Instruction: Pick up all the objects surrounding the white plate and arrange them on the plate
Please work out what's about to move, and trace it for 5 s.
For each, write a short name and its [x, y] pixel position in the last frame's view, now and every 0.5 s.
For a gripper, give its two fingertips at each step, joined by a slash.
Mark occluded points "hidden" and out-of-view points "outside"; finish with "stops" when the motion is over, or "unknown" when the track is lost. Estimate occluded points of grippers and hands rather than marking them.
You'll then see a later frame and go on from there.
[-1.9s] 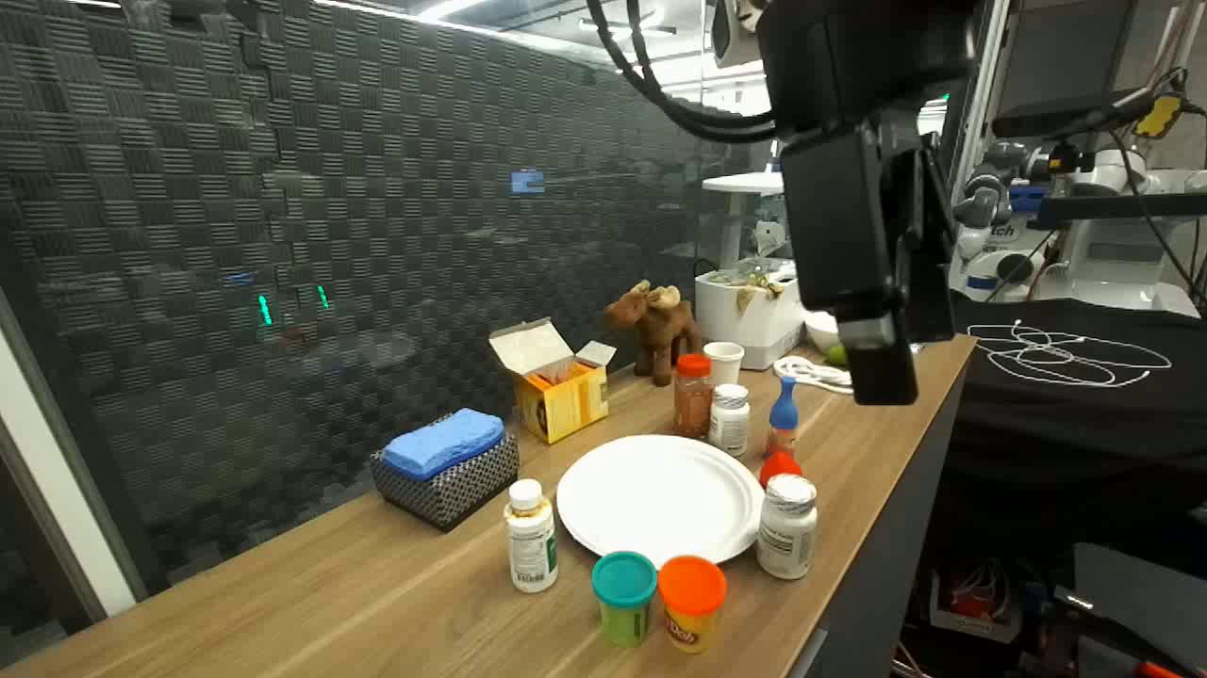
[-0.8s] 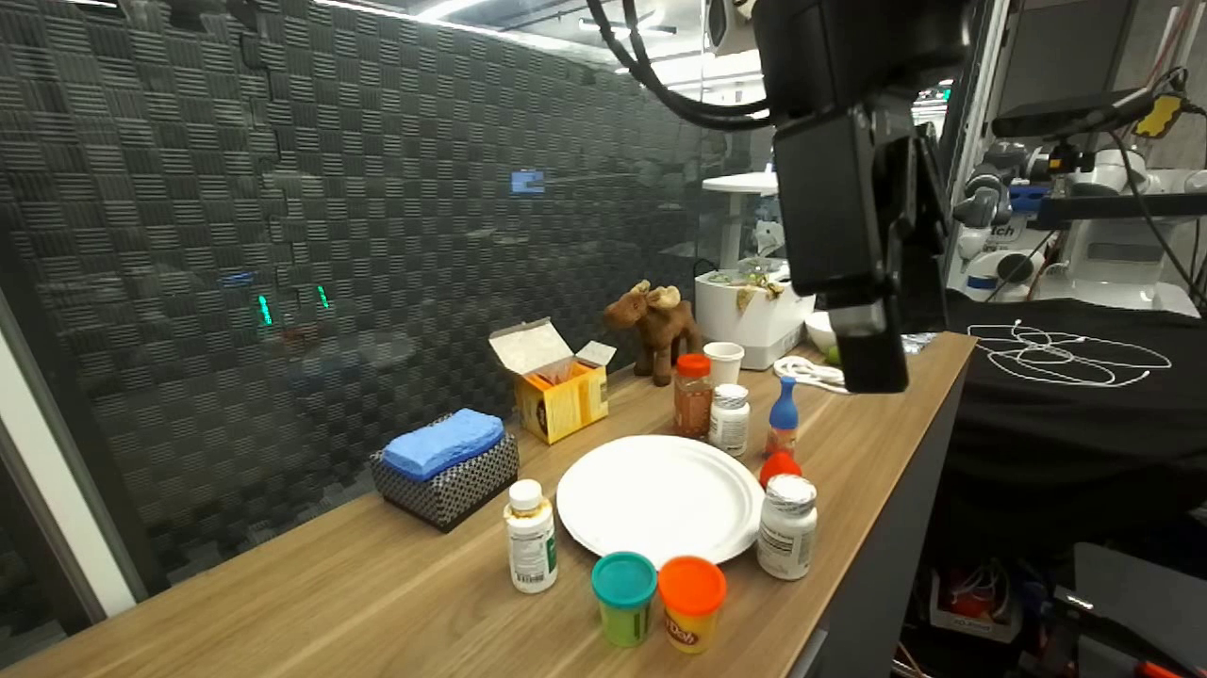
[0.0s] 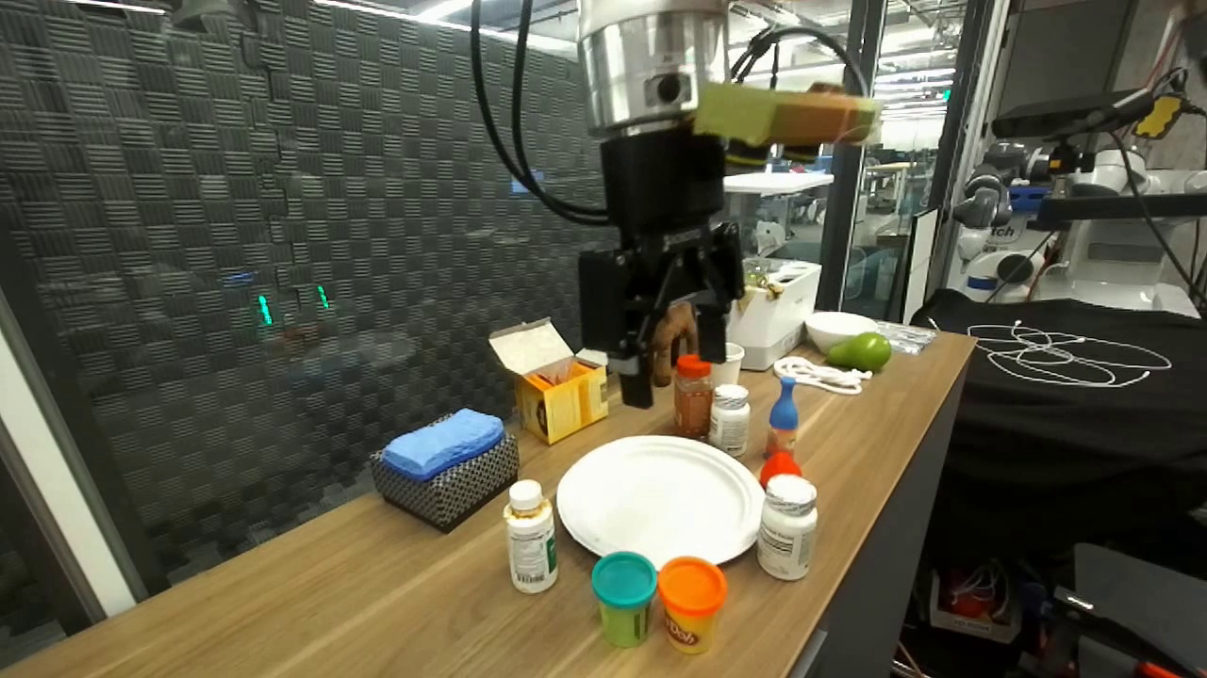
white pill bottle with green label: [530, 537] [530, 537] [530, 537] [530, 537] [530, 537] [530, 537] [531, 536] [522, 491] [542, 420] [610, 412] [638, 411]
gripper: [710, 360]/[642, 401] [620, 407]/[545, 443] [585, 438]/[508, 485] [593, 467]/[521, 522] [574, 452]/[500, 497] [565, 495]/[495, 540] [556, 512]/[508, 542] [545, 492]/[503, 514] [564, 400]/[522, 413] [631, 401]/[595, 413] [662, 398]/[628, 408]

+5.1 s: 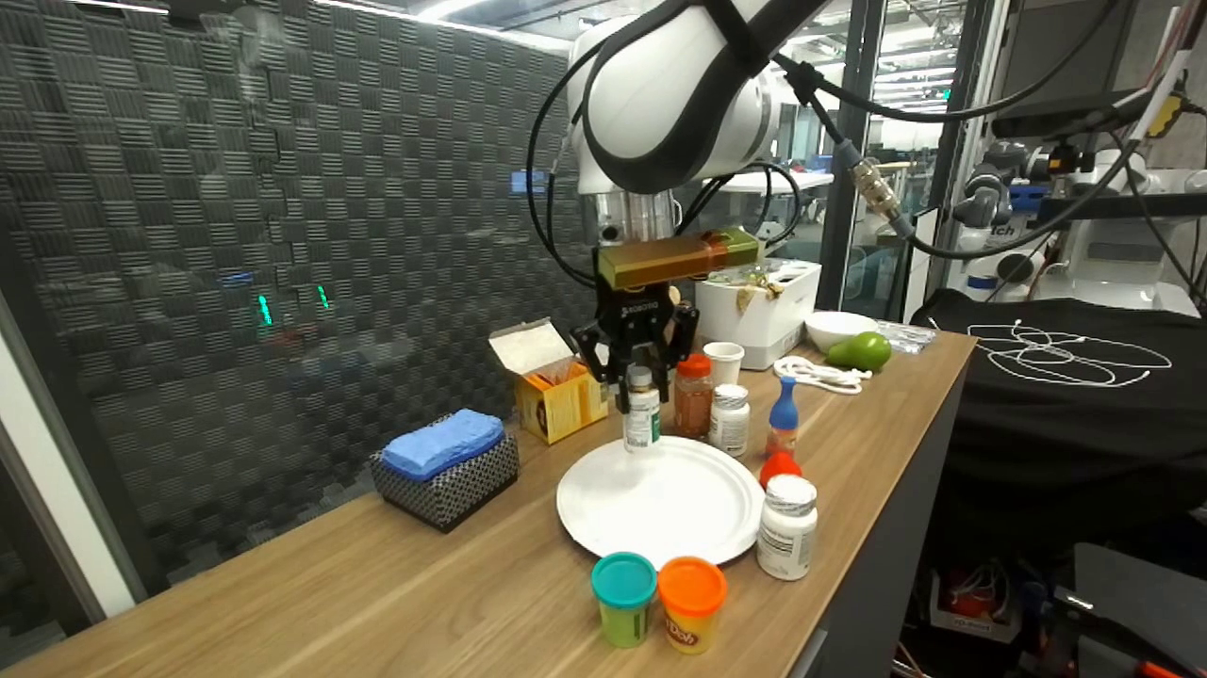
white pill bottle with green label: [641, 411] [635, 440] [615, 437] [615, 442] [615, 448] [615, 452] [615, 452] [615, 452] hidden hidden hidden
green dough tub with teal lid: [624, 597] [624, 597] [624, 597] [624, 597] [624, 597] [624, 597] [624, 597] [624, 597] [624, 596] [622, 590] [617, 545]
gripper: [661, 400]/[628, 410] [656, 433]/[623, 443] [636, 423]/[602, 433] [629, 385]/[559, 412] [603, 366]/[522, 402] [603, 396]/[518, 438] [609, 409]/[526, 454] [663, 517]/[595, 586] [661, 555]/[600, 631] [644, 577]/[609, 625] [621, 534]/[585, 571]

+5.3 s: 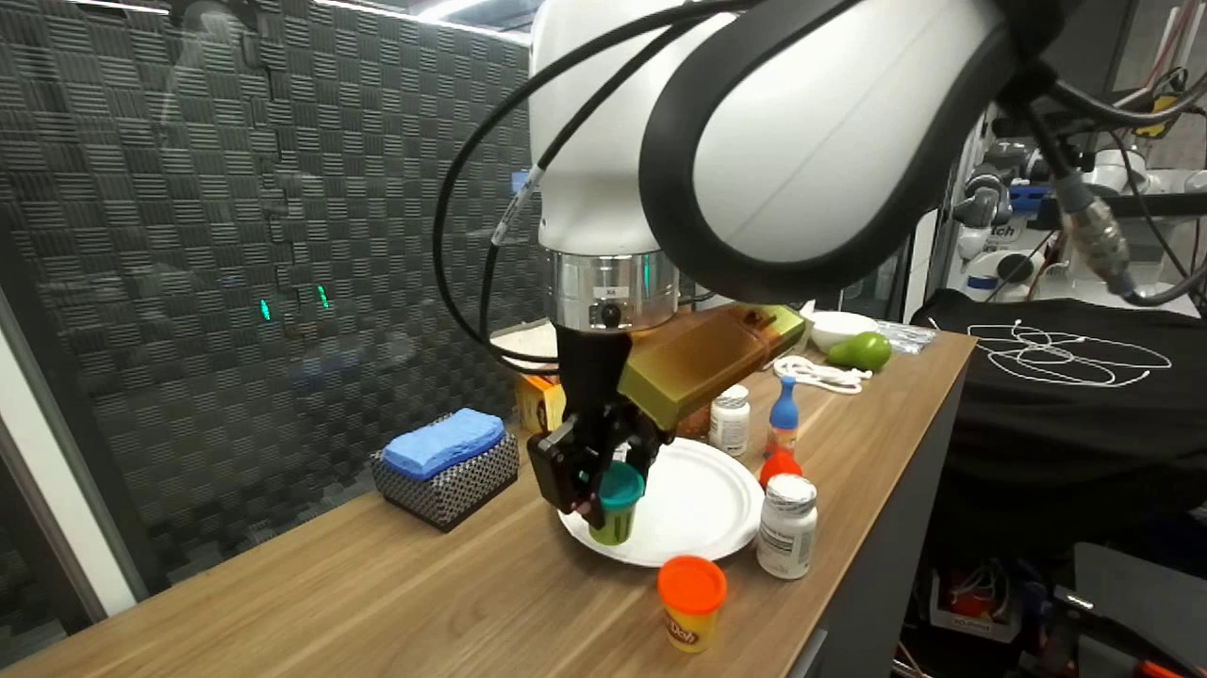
green dough tub with teal lid: [613, 503] [647, 501] [617, 494] [611, 493] stops
yellow dough tub with orange lid: [690, 603] [690, 603] [690, 603] [690, 603] [690, 603] [691, 603] [696, 601] [695, 603] [688, 582] [671, 499] [667, 502]
gripper: [631, 495]/[593, 524] [671, 497]/[631, 514] [640, 495]/[599, 507] [640, 495]/[572, 514] [665, 505]/[577, 539] [733, 563]/[643, 611] [741, 562]/[658, 606] [710, 614]/[666, 640] [701, 583]/[655, 605] [685, 501]/[642, 514] [686, 506]/[645, 517]

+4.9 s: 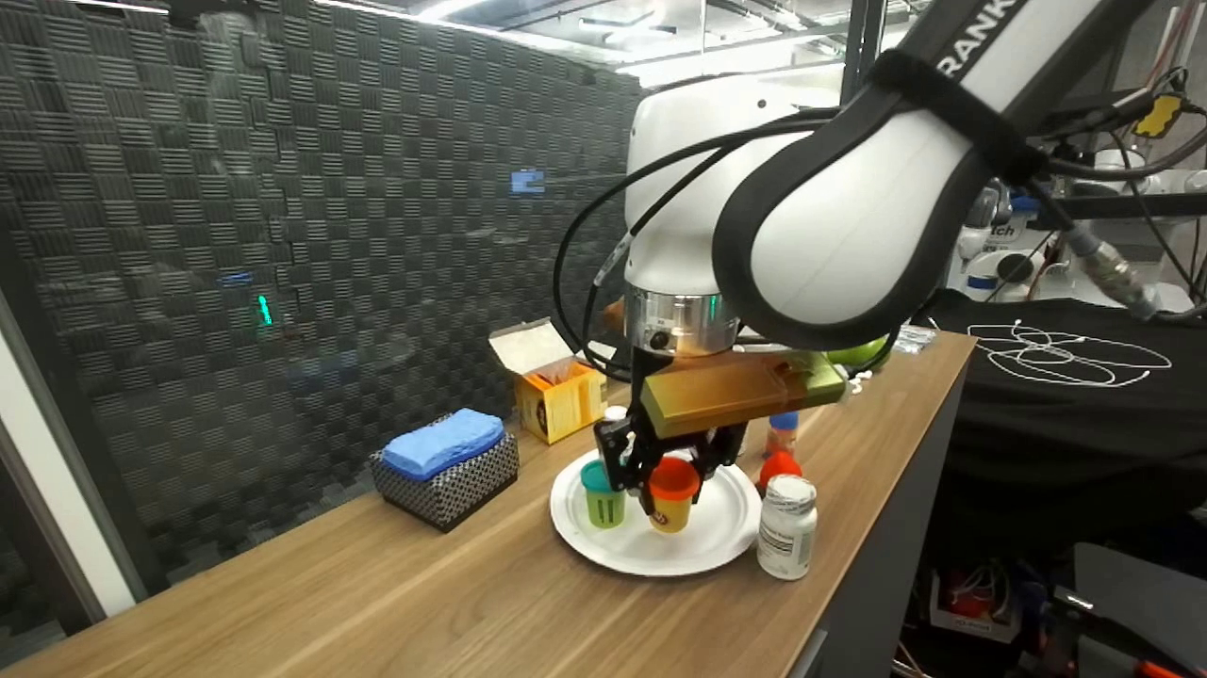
yellow dough tub with orange lid: [671, 495] [655, 519] [636, 527] stops
gripper: [688, 500]/[647, 511] [672, 524]/[633, 536] [651, 533]/[612, 547] [661, 518]/[589, 544] [667, 416]/[590, 434] [718, 335]/[650, 349] [732, 336]/[671, 353] [736, 363]/[678, 377] [725, 366]/[677, 375] [712, 370]/[682, 376] [698, 358]/[668, 366]

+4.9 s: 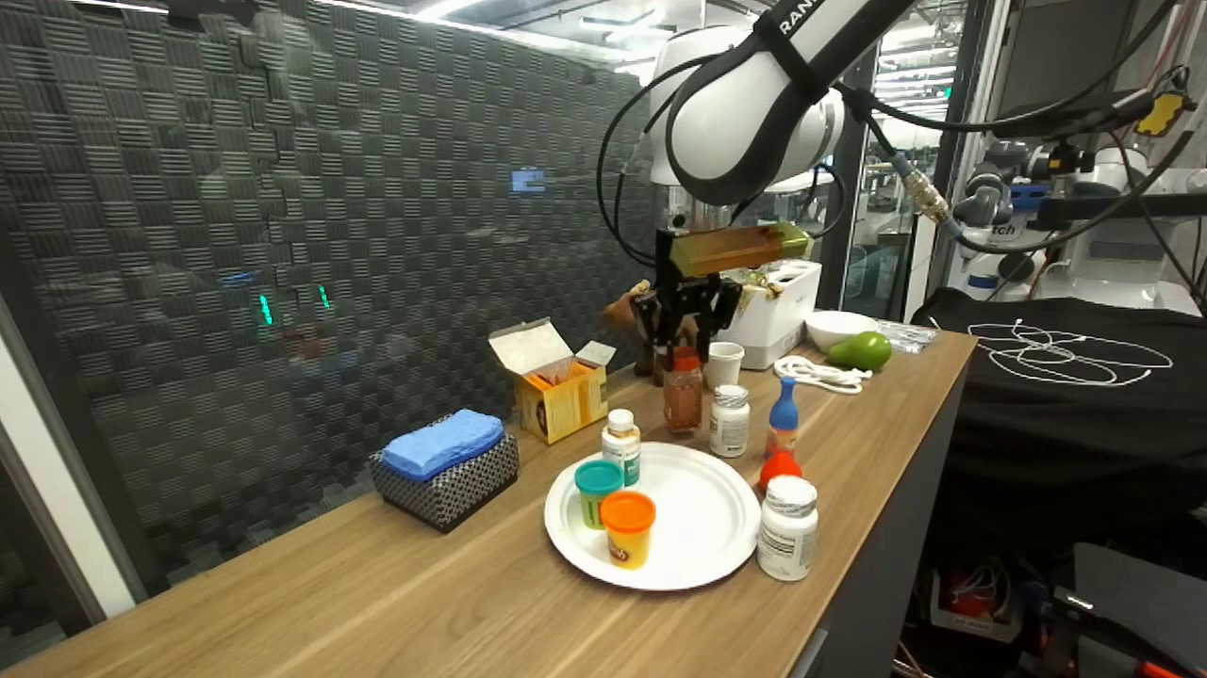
green dough tub with teal lid: [600, 493] [600, 493] [600, 493] [600, 493] [598, 494] [592, 495] [587, 497] [579, 499] [570, 503] stops
spice jar with red lid: [683, 392] [667, 372] [671, 394] [685, 431] [683, 443] [662, 453] [640, 463] [626, 471] [617, 478] stops
gripper: [702, 362]/[672, 370] [679, 336]/[646, 348] [690, 356]/[653, 369] [709, 410]/[669, 426] [711, 396]/[674, 408] [695, 403]/[659, 413] [668, 428]/[631, 439] [640, 439]/[599, 453] [659, 427]/[587, 455] [693, 355]/[626, 374] [741, 345]/[682, 362]

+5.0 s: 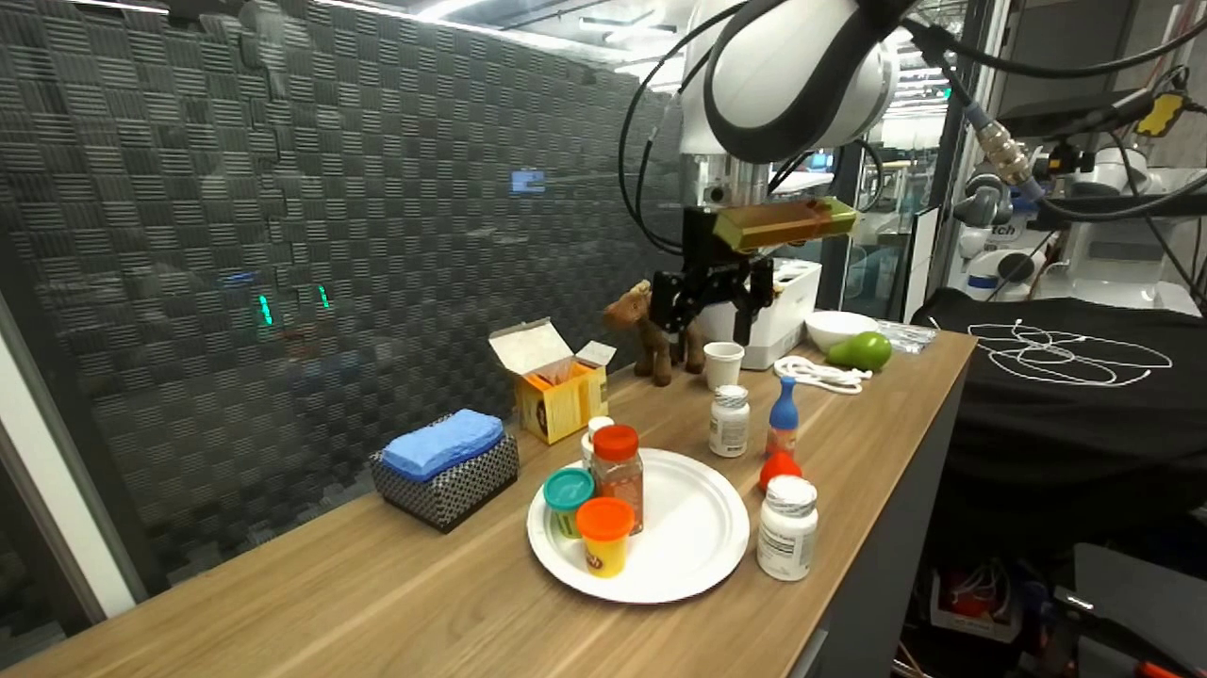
small white pill bottle: [728, 420] [728, 420] [727, 420] [725, 419] [707, 408] [673, 401] [663, 434] [642, 457] stops
gripper: [741, 345]/[682, 362] [766, 374]/[709, 391] [767, 389]/[711, 406] [747, 398]/[719, 407] [727, 383]/[699, 390] [692, 375]/[661, 385] [682, 409]/[651, 421] [660, 432]/[629, 444] [668, 417]/[615, 436] [700, 373]/[635, 391] [794, 346]/[727, 362]

